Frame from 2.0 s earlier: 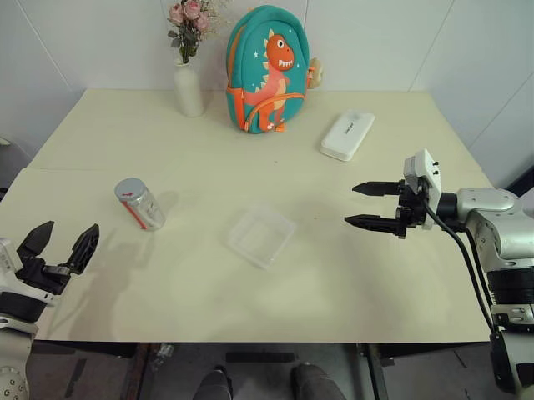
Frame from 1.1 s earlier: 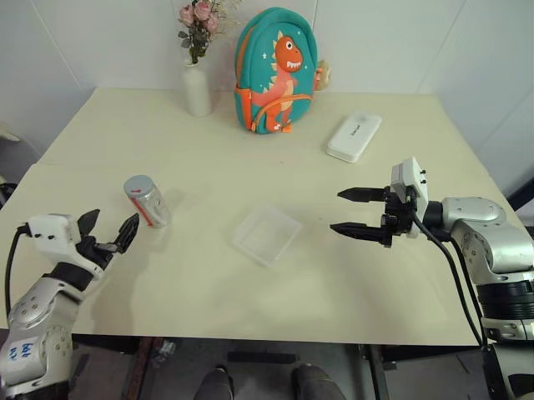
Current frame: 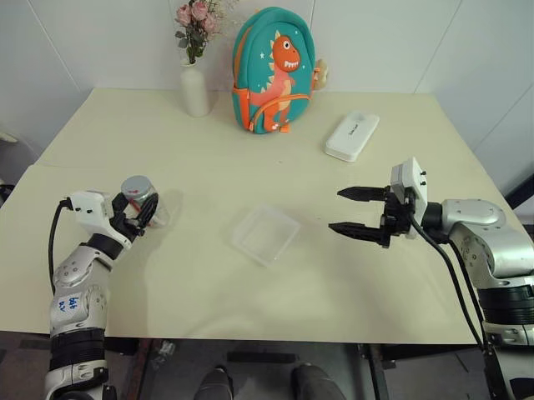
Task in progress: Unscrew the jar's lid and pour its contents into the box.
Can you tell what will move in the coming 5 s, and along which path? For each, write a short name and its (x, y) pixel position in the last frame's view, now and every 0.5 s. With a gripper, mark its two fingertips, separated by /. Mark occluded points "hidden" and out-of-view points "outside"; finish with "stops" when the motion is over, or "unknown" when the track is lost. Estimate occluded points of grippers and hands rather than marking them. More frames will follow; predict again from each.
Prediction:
clear jar with grey lid: (146, 203) (152, 205) (191, 206) (225, 209) (246, 210) (247, 210) (248, 213) (248, 216) (252, 217) (258, 210) (259, 204)
left gripper: (128, 189)/(157, 193) (136, 193)/(162, 198) (179, 191)/(202, 204) (215, 191)/(234, 211) (238, 190)/(253, 216) (239, 190)/(252, 217) (241, 193)/(254, 220) (242, 196)/(255, 224) (245, 196)/(256, 227) (246, 198)/(265, 227) (246, 196)/(258, 222)
right gripper: (337, 193)/(328, 225) (325, 186)/(316, 219) (286, 177)/(272, 213) (258, 167)/(238, 203) (242, 165)/(216, 198) (244, 169)/(218, 201) (240, 174)/(222, 203) (236, 179)/(223, 206) (234, 179)/(226, 211) (224, 181)/(220, 233) (207, 181)/(203, 235)

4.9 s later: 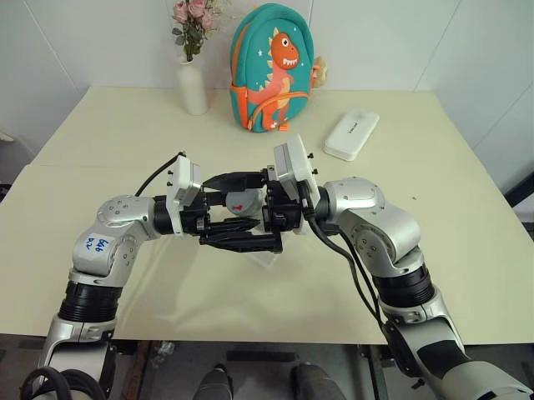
clear jar with grey lid: (261, 203) (249, 205) (238, 210) (235, 208) (236, 206) (245, 194) (248, 199) (246, 214) stops
left gripper: (248, 196)/(260, 222) (239, 195)/(249, 221) (234, 195)/(244, 219) (230, 193)/(242, 217) (231, 190)/(244, 213) (239, 180)/(253, 203) (243, 184)/(256, 209) (242, 198)/(251, 224) (242, 202)/(249, 227) stops
right gripper: (202, 184)/(200, 240) (226, 167)/(214, 217) (245, 155)/(235, 201) (257, 154)/(246, 198) (261, 158)/(250, 200) (244, 174)/(236, 221) (243, 175)/(234, 224) (237, 176)/(230, 225) (229, 171)/(219, 220) (221, 172)/(211, 219) (219, 168)/(208, 213)

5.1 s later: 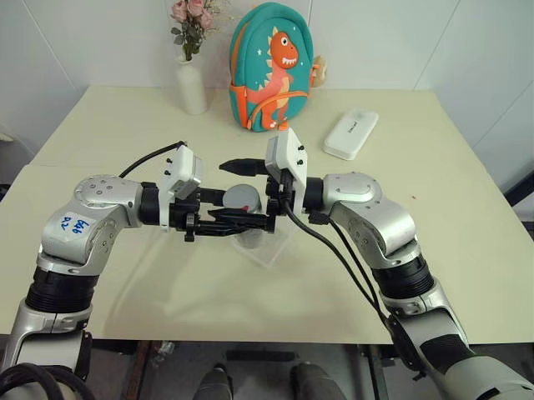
clear jar with grey lid: (246, 217) (239, 212) (236, 211) (239, 212) (241, 213) (236, 214) (231, 215) (231, 217) (231, 216) (235, 212) (236, 214)
left gripper: (243, 201)/(249, 228) (239, 197)/(245, 223) (234, 194)/(242, 220) (236, 196)/(243, 221) (238, 197)/(245, 223) (235, 198)/(241, 223) (231, 199)/(238, 224) (230, 201)/(238, 225) (230, 200)/(238, 224) (233, 197)/(238, 223) (234, 198)/(239, 224)
right gripper: (219, 167)/(208, 212) (228, 164)/(219, 209) (244, 168)/(235, 212) (231, 169)/(221, 215) (224, 166)/(212, 211) (227, 164)/(215, 208) (232, 163)/(219, 208) (257, 158)/(244, 202) (241, 157)/(225, 201) (219, 162)/(202, 206) (217, 163)/(199, 204)

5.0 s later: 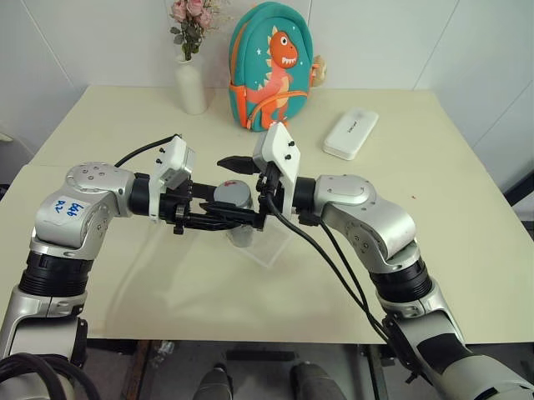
right gripper: (217, 163)/(199, 204) (225, 163)/(209, 206) (232, 164)/(217, 207) (242, 166)/(227, 209) (253, 170)/(239, 214) (241, 167)/(227, 212) (222, 167)/(207, 209) (219, 166)/(202, 209) (223, 169)/(207, 210) (232, 171)/(217, 212) (230, 173)/(217, 215)

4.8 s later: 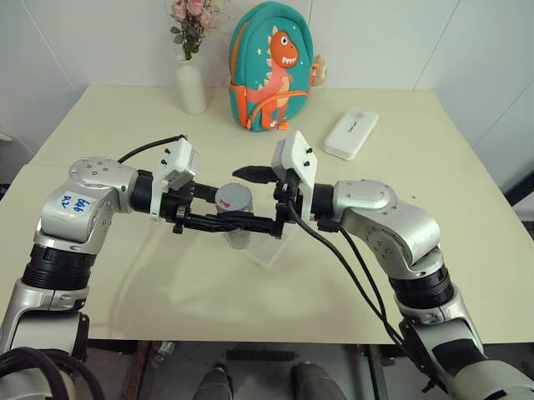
clear jar with grey lid: (236, 217) (236, 217) (236, 217) (236, 213) (235, 214) (233, 216) (234, 216) (235, 217) (235, 213) (234, 207) (238, 202)
left gripper: (234, 200)/(239, 227) (234, 200)/(239, 227) (234, 201)/(239, 227) (233, 197)/(239, 223) (231, 197)/(238, 223) (230, 199)/(236, 226) (230, 200)/(236, 227) (232, 199)/(237, 227) (231, 197)/(236, 224) (229, 194)/(234, 220) (234, 191)/(239, 215)
right gripper: (232, 173)/(218, 214) (227, 173)/(215, 217) (225, 179)/(214, 211) (222, 175)/(214, 206) (220, 175)/(213, 206) (218, 177)/(212, 209) (218, 180)/(213, 211) (218, 181)/(216, 212) (218, 177)/(216, 209) (217, 170)/(216, 202) (221, 162)/(218, 194)

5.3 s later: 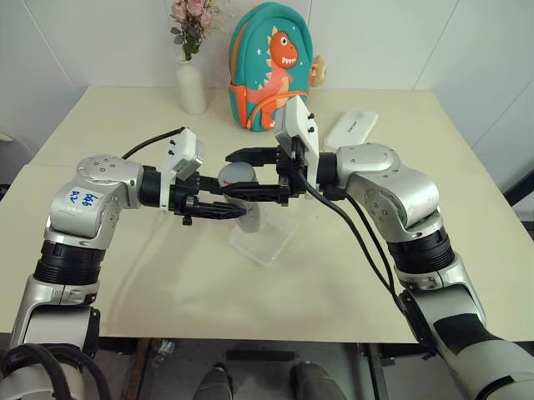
clear jar with grey lid: (242, 198) (244, 199) (238, 205) (232, 207) (230, 205) (231, 205) (238, 211) stops
left gripper: (239, 188)/(246, 212) (241, 189)/(249, 212) (233, 194)/(239, 218) (228, 196)/(233, 220) (227, 194)/(231, 218) (228, 195)/(232, 218) (234, 199)/(239, 224) stops
right gripper: (225, 158)/(220, 189) (229, 158)/(223, 188) (222, 165)/(218, 196) (216, 166)/(214, 198) (213, 164)/(212, 196) (214, 162)/(211, 195) (221, 168)/(221, 201) (220, 167)/(222, 201) (219, 167)/(218, 200) (222, 166)/(216, 197) (225, 166)/(216, 196)

